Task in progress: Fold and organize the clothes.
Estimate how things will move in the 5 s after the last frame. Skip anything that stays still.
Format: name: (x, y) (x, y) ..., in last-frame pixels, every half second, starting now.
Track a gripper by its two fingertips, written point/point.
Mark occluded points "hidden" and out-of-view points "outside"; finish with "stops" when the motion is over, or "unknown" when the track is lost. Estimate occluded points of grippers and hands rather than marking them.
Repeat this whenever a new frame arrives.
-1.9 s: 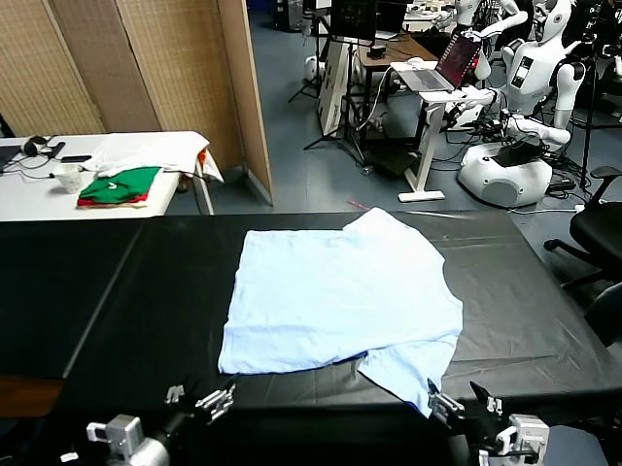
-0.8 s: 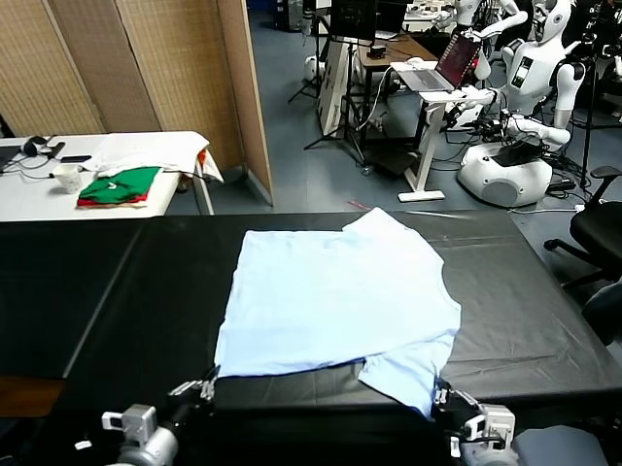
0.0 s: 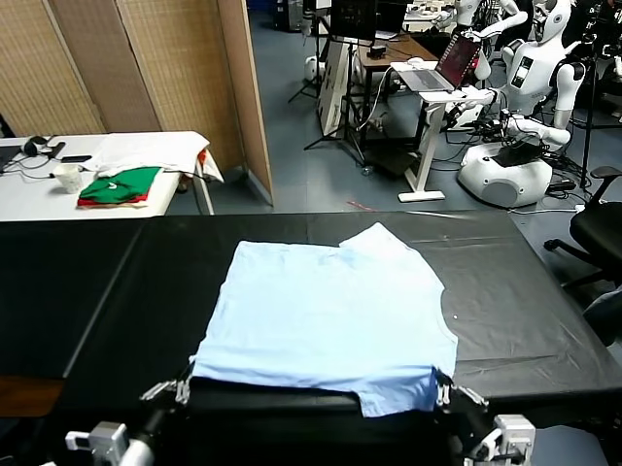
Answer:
light blue T-shirt: (333, 320) (332, 298) (330, 290) (331, 291) (332, 291) (332, 291) (317, 303) (302, 315) (292, 321) stops
robot's left gripper: (197, 354)/(201, 354) (207, 310)/(210, 310) (212, 298)/(216, 298) (205, 300)/(219, 301) (197, 324)/(233, 325) (204, 328)/(227, 329) (200, 335)/(204, 335) (176, 353)/(180, 354) (139, 371)/(174, 375) (144, 304)/(185, 301) (183, 280)/(216, 279)
robot's right gripper: (435, 345)/(431, 345) (426, 312)/(422, 312) (418, 292)/(415, 293) (432, 297)/(401, 301) (460, 330)/(421, 333) (450, 336)/(431, 337) (435, 342)/(432, 343) (421, 358)/(417, 358) (437, 349)/(396, 357) (425, 270)/(388, 276) (396, 248)/(364, 255)

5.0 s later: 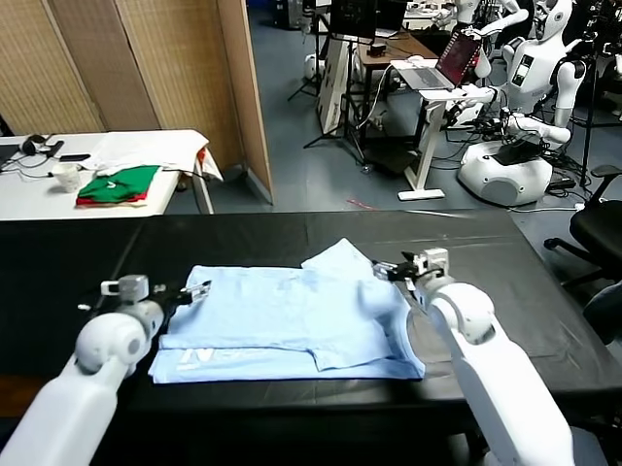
light blue T-shirt: (292, 321) (292, 321) (292, 321) (293, 318) (292, 321) (288, 333) stops
robot's left gripper: (183, 280)/(216, 279) (188, 260)/(219, 259) (196, 266)/(215, 266) (202, 260)/(205, 260) (190, 270)/(193, 270) (178, 287)/(181, 288) (178, 318)/(182, 318) (159, 313)/(191, 318) (166, 295)/(203, 295) (171, 300)/(205, 299) (181, 303)/(187, 303)
robot's right gripper: (396, 248)/(364, 255) (375, 248)/(345, 255) (367, 252)/(347, 257) (364, 243)/(361, 244) (380, 253)/(377, 254) (387, 301)/(384, 303) (386, 315)/(382, 317) (404, 303)/(367, 316) (415, 288)/(379, 295) (405, 285)/(373, 290) (394, 289)/(391, 290)

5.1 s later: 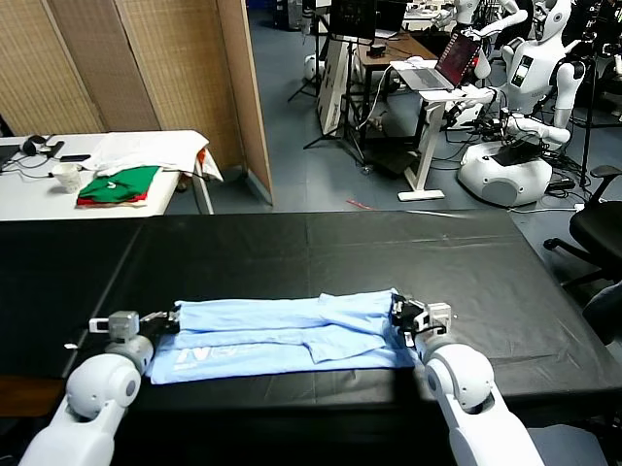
light blue T-shirt: (285, 336) (285, 335) (284, 334) (284, 334) (283, 334) (277, 334) (259, 334) (214, 334) (239, 332) (266, 331) (274, 331)
robot's left gripper: (182, 303)/(185, 303) (180, 303)/(183, 303) (152, 297)/(187, 296) (146, 326)/(184, 320) (152, 335)/(189, 326) (179, 334)/(185, 332) (143, 328)/(148, 328) (112, 308)/(117, 309) (225, 308)/(229, 307) (302, 307)/(306, 307) (324, 309)/(328, 310)
robot's right gripper: (394, 289)/(391, 289) (396, 289)/(393, 289) (423, 283)/(386, 286) (425, 296)/(387, 300) (420, 299)/(383, 303) (418, 300)/(380, 304) (421, 299)/(384, 303) (420, 307)/(382, 309) (437, 323)/(398, 324) (439, 327)/(400, 328) (424, 324)/(385, 328)

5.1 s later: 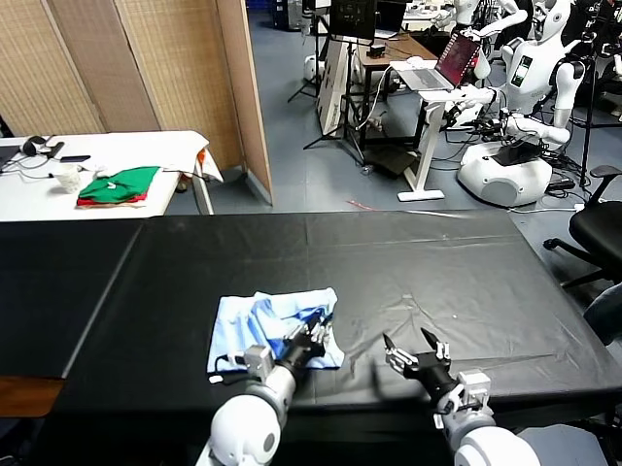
robot's left gripper: (325, 312)/(335, 313) (296, 297)/(333, 304) (217, 289)/(258, 296) (199, 301)/(240, 308) (197, 305)/(238, 312) (197, 308)/(238, 314) (199, 311)/(240, 317) (199, 311)/(240, 317) (193, 317)/(234, 322) stops
robot's right gripper: (419, 324)/(381, 328) (378, 319)/(343, 335) (320, 313)/(288, 339) (305, 309)/(274, 331) (299, 320)/(273, 338) (297, 332)/(290, 337) (315, 357)/(306, 365) (338, 316)/(306, 347) (327, 273)/(304, 307) (317, 284)/(299, 320) (318, 282)/(300, 317)

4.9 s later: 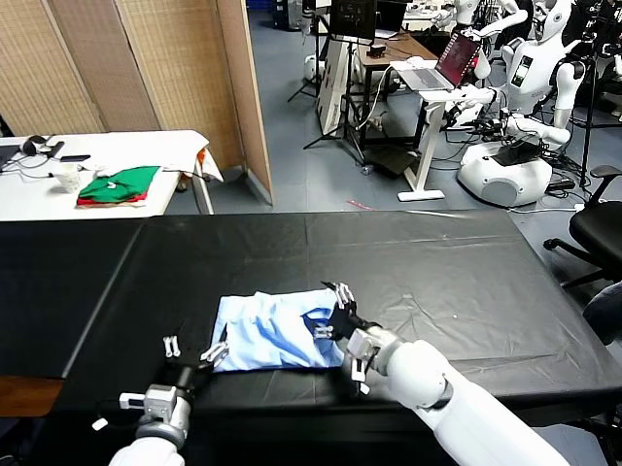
robot's left gripper: (191, 318)/(232, 322) (190, 317)/(232, 321) (189, 318)/(231, 322) (186, 320)/(228, 324) (180, 322)/(223, 325) (177, 325)/(220, 328) (174, 328)/(217, 330) (173, 328)/(217, 331) (172, 327)/(216, 329) (194, 344)/(231, 335) (213, 339)/(242, 325)
robot's right gripper: (319, 281)/(301, 316) (310, 283)/(293, 317) (306, 276)/(284, 308) (337, 262)/(311, 289) (363, 274)/(333, 299) (322, 319)/(290, 337) (314, 326)/(286, 340) (308, 341)/(303, 344) (333, 345)/(321, 351) (392, 322)/(355, 333) (403, 317)/(365, 327)

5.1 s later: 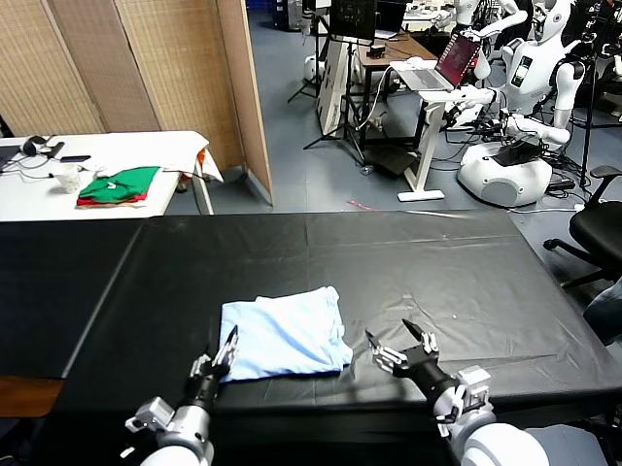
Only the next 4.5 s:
light blue T-shirt: (283, 336) (272, 337) (198, 330) (143, 317) (192, 325) (226, 330) (243, 332) (265, 332) (312, 330) (328, 331)
robot's left gripper: (215, 338)/(242, 324) (229, 329)/(233, 327) (168, 312)/(173, 312) (98, 271)/(104, 273) (226, 302)/(231, 302) (269, 297)/(285, 299) (213, 283)/(255, 291) (180, 285)/(224, 290) (168, 291)/(214, 294) (167, 297)/(211, 299)
robot's right gripper: (403, 316)/(364, 326) (404, 318)/(365, 327) (402, 324)/(364, 334) (394, 334)/(356, 344) (389, 339)/(351, 347) (351, 344)/(317, 350) (319, 328)/(287, 332) (302, 333)/(287, 334) (343, 324)/(340, 324) (405, 307)/(381, 311)

